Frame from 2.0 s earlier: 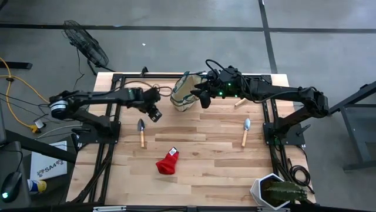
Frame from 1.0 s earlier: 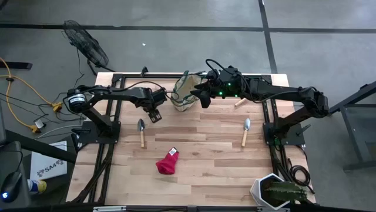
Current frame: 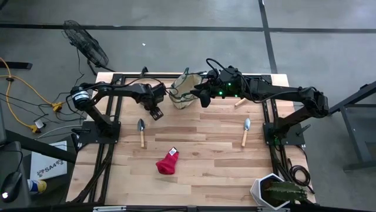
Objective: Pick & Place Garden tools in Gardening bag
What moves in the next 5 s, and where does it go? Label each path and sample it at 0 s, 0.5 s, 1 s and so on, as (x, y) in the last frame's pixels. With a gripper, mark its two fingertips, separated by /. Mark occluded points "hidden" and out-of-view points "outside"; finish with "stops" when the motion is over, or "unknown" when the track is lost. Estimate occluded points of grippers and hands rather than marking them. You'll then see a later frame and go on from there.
robot's left gripper: (152, 108)/(154, 112) (151, 113)/(152, 113) (150, 115)/(150, 115) (156, 109)/(156, 109) (165, 96)/(165, 96) (170, 91)/(170, 91) (170, 88)/(170, 88) (169, 89)/(169, 89) (169, 86)/(169, 86) (173, 86)/(173, 86) (172, 84)/(172, 84)
robot's right gripper: (191, 92)/(194, 87) (191, 92)/(194, 87) (191, 92)/(194, 88) (191, 93)/(194, 88) (189, 101)/(191, 95) (187, 95)/(191, 88) (195, 83)/(200, 78) (211, 69)/(218, 64) (215, 67)/(222, 62) stops

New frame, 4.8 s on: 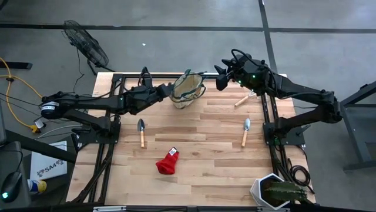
robot's left gripper: (173, 85)/(173, 85) (173, 85)/(173, 85) (172, 89)/(172, 89) (173, 90)/(173, 90) (173, 90)/(173, 90) (173, 89)/(173, 89) (171, 89)/(171, 89) (172, 88)/(172, 88) (176, 90)/(176, 90) (176, 92)/(176, 92) (175, 93)/(175, 93)

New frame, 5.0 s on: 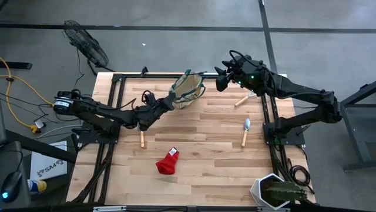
robot's left gripper: (175, 93)/(175, 93) (173, 93)/(173, 93) (173, 94)/(173, 94) (177, 90)/(177, 90) (178, 91)/(178, 91) (177, 92)/(178, 91) (173, 92)/(177, 91) (167, 89)/(171, 88) (165, 89)/(170, 89) (168, 92)/(172, 93) (171, 96)/(175, 99)
robot's right gripper: (216, 68)/(222, 63) (216, 68)/(222, 63) (216, 68)/(222, 63) (216, 69)/(222, 64) (216, 69)/(222, 64) (216, 69)/(222, 64) (216, 69)/(222, 64) (216, 70)/(222, 65) (216, 82)/(222, 79) (224, 101)/(231, 99) (230, 118)/(238, 117)

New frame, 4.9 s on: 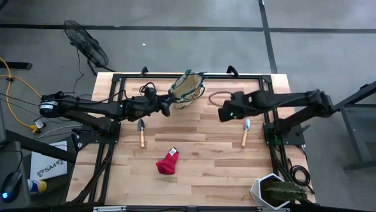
small trowel with wooden handle: (246, 132) (246, 132) (246, 132) (246, 132) (246, 132) (241, 130) (233, 127) (226, 123) (221, 114) (216, 106) (213, 101)
robot's left gripper: (171, 95)/(175, 98) (167, 96)/(171, 99) (162, 96)/(166, 100) (160, 96)/(164, 100) (160, 96)/(164, 100) (160, 96)/(164, 100) (161, 98)/(165, 102) (167, 92)/(169, 100) (179, 91)/(181, 100) (203, 94)/(204, 102) (211, 98)/(211, 104)
robot's right gripper: (228, 115)/(236, 113) (233, 128)/(241, 127) (235, 133)/(243, 134) (240, 139)/(247, 140) (239, 142)/(246, 143) (240, 141)/(245, 142) (238, 144)/(240, 144) (224, 133)/(225, 134) (213, 122)/(213, 123) (213, 116)/(212, 117) (213, 118)/(212, 118)

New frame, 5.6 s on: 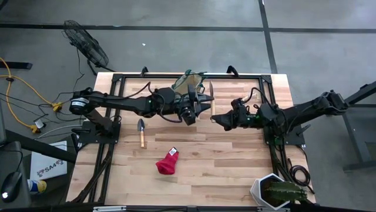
small trowel with wooden handle: (212, 102) (214, 100) (215, 100) (212, 102) (208, 104) (207, 105) (207, 106) (206, 106) (204, 101) (201, 96) (201, 93)
robot's left gripper: (214, 99)/(214, 105) (214, 101)/(214, 104) (214, 102)/(214, 103) (214, 98)/(213, 104) (214, 101)/(213, 106) (213, 102)/(213, 104) (213, 102)/(212, 104) (212, 101)/(212, 103) (210, 97)/(210, 100) (206, 100)/(205, 102) (206, 95)/(206, 98)
robot's right gripper: (212, 118)/(211, 118) (212, 116)/(211, 117) (212, 116)/(211, 117) (212, 116)/(211, 117) (205, 119)/(204, 120) (205, 119)/(204, 120) (206, 119)/(204, 120) (205, 128)/(203, 128) (209, 128)/(208, 127) (217, 110)/(217, 108) (216, 94)/(217, 90)

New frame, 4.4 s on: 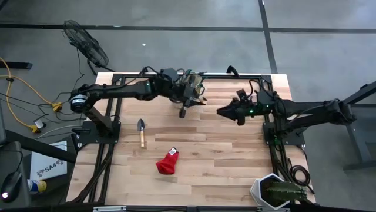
small trowel with wooden handle: (201, 97) (201, 93) (203, 91) (204, 91) (204, 90) (204, 90) (205, 90) (207, 89) (210, 87) (213, 86) (209, 82)
robot's left gripper: (207, 100)/(206, 103) (205, 96)/(204, 98) (209, 95)/(209, 97) (209, 94)/(209, 96) (209, 94)/(209, 96) (209, 94)/(209, 97) (209, 95)/(209, 97) (209, 95)/(209, 97) (209, 92)/(209, 98) (202, 92)/(202, 98) (184, 88)/(185, 94)
robot's right gripper: (217, 112)/(217, 110) (217, 95)/(218, 91) (212, 94)/(215, 86) (204, 91)/(207, 83) (204, 90)/(206, 84) (202, 90)/(204, 86) (203, 88)/(204, 86) (203, 88)/(204, 86) (204, 85)/(205, 84) (211, 78)/(213, 77) (208, 76)/(209, 75)

